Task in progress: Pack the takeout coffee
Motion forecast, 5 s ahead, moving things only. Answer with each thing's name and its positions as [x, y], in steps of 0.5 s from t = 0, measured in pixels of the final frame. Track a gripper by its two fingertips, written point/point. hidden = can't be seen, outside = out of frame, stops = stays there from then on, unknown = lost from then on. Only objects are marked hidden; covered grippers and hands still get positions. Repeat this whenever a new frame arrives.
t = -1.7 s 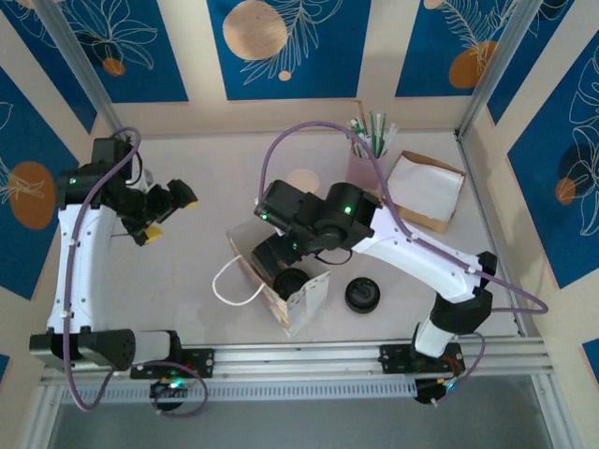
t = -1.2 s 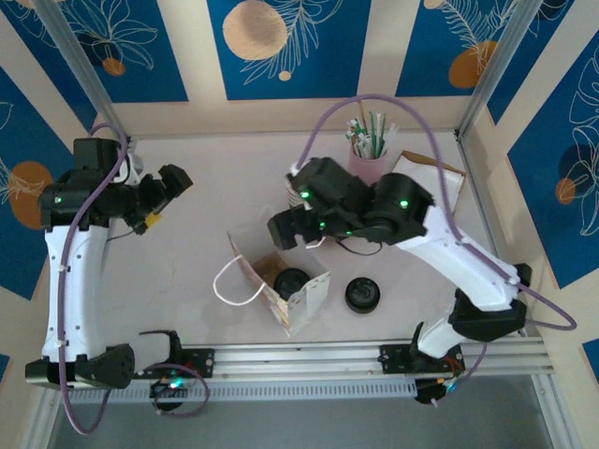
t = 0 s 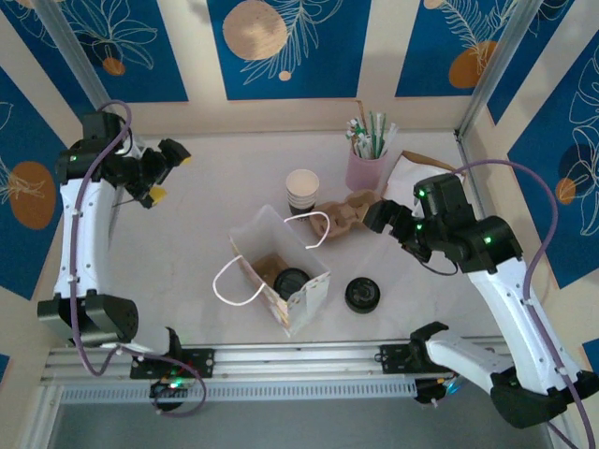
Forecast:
robot's left gripper: [166, 191]/[187, 161] [171, 200]/[192, 170] [175, 203]/[195, 173] [180, 201]/[199, 171] [188, 201]/[206, 172] stops
robot's right gripper: [370, 220]/[401, 239] [368, 221]/[399, 242] [365, 222]/[397, 242] [374, 195]/[398, 213] [366, 131]/[377, 137] [356, 135]/[369, 137] [371, 137]/[380, 140] [366, 142]/[379, 146] [366, 143]/[375, 145] [370, 144]/[375, 145] [375, 142]/[375, 142]

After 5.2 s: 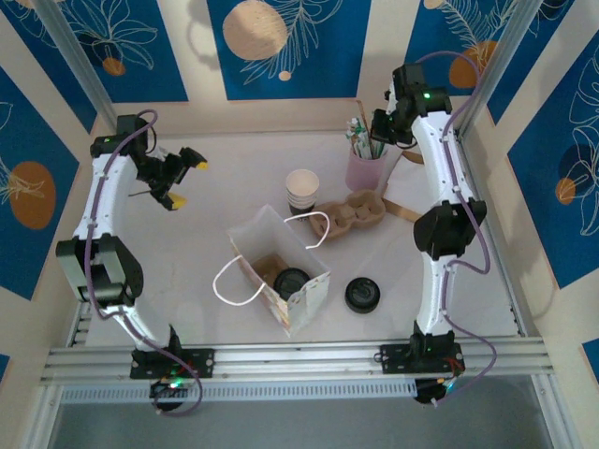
white wrapped straw: [376, 149] [379, 137] [376, 122] [341, 179] [306, 236] [281, 239] [263, 280] [274, 289] stops
robot's left gripper: [187, 200]/[205, 170] [186, 198]/[205, 168] [190, 181]/[208, 152] [195, 191]/[212, 162] [194, 197]/[212, 168] [199, 201]/[217, 174] [208, 198]/[228, 175] [213, 176]/[235, 155] [228, 170]/[252, 149] [230, 171]/[255, 150] [232, 173]/[256, 153]
robot's right gripper: [377, 138]/[377, 138] [385, 122]/[386, 122] [394, 123]/[394, 124] [372, 174]/[372, 174] [341, 229]/[342, 229] [296, 233]/[296, 232] [262, 247]/[279, 240] [315, 186]/[334, 187] [400, 179]/[417, 196] [415, 168]/[430, 186] [422, 174]/[432, 185]

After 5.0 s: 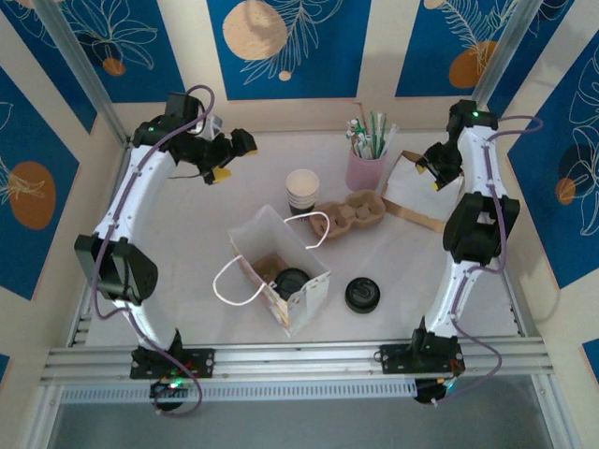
white paper napkin: [424, 188] [424, 188] [423, 188] [423, 188] [422, 188] [422, 188] [424, 183] [424, 166] [395, 149] [336, 170] [304, 206]
robot's left gripper: [232, 173]/[256, 153] [231, 173]/[255, 153] [229, 176]/[253, 155] [228, 178]/[253, 157] [227, 179]/[252, 158] [226, 179]/[252, 158] [226, 180]/[251, 159] [223, 183]/[248, 162] [218, 178]/[242, 156] [218, 176]/[241, 154] [218, 183]/[241, 161]
robot's right gripper: [422, 174]/[432, 185] [411, 189]/[420, 199] [413, 189]/[417, 194] [410, 189]/[417, 197] [412, 195]/[413, 195] [414, 191]/[414, 192] [422, 172]/[422, 172] [428, 154]/[429, 154] [409, 132]/[409, 133] [346, 170]/[346, 170] [289, 245]/[289, 245]

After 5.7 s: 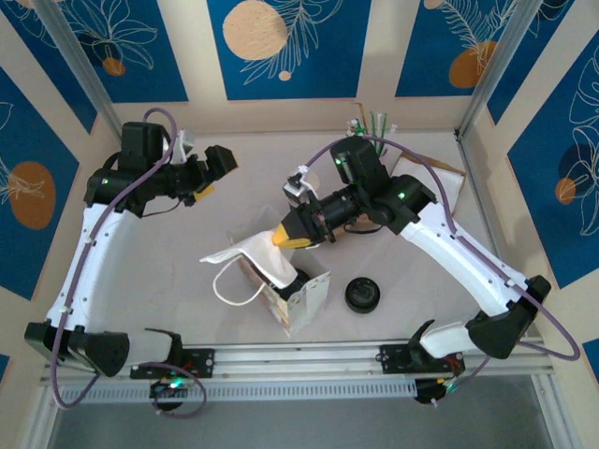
white paper napkin: [259, 256] [255, 267] [247, 268] [247, 267] [251, 267] [256, 267] [257, 267] [261, 267] [269, 268] [278, 266] [278, 266]
robot's left gripper: [214, 186]/[237, 166] [214, 191]/[238, 170] [214, 192]/[238, 171] [214, 192]/[238, 171] [215, 193]/[239, 172] [215, 193]/[239, 172] [211, 194]/[236, 173] [194, 214]/[221, 192] [191, 214]/[218, 191] [191, 213]/[217, 191] [195, 208]/[220, 185]
robot's right gripper: [275, 243]/[275, 243] [267, 256]/[267, 256] [260, 251]/[260, 251] [274, 248]/[275, 248] [283, 245]/[283, 246] [282, 236]/[291, 244] [249, 244]/[277, 239] [218, 283]/[252, 257] [240, 264]/[254, 254] [259, 256]/[264, 253] [273, 220]/[291, 215]

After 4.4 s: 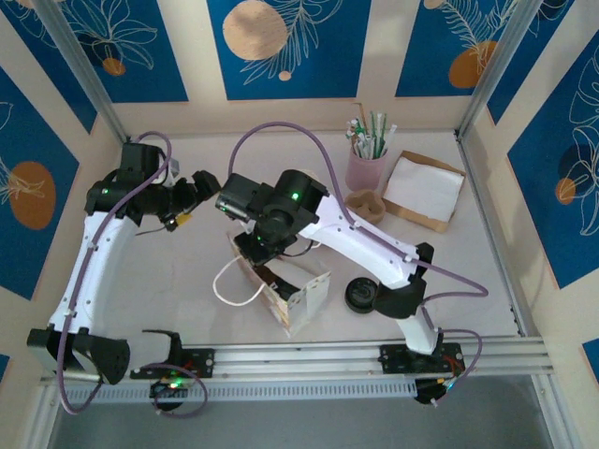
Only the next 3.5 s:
robot's left gripper: [191, 214]/[217, 191] [196, 211]/[221, 189] [179, 184]/[207, 164] [159, 217]/[191, 201] [145, 232]/[180, 220] [161, 233]/[195, 229] [170, 219]/[203, 218] [176, 215]/[209, 215]
robot's right gripper: [256, 258]/[260, 255] [266, 239]/[277, 233] [350, 183]/[386, 186] [397, 201]/[431, 211] [418, 217]/[449, 230] [411, 215]/[441, 225] [377, 214]/[407, 212] [376, 206]/[405, 204]

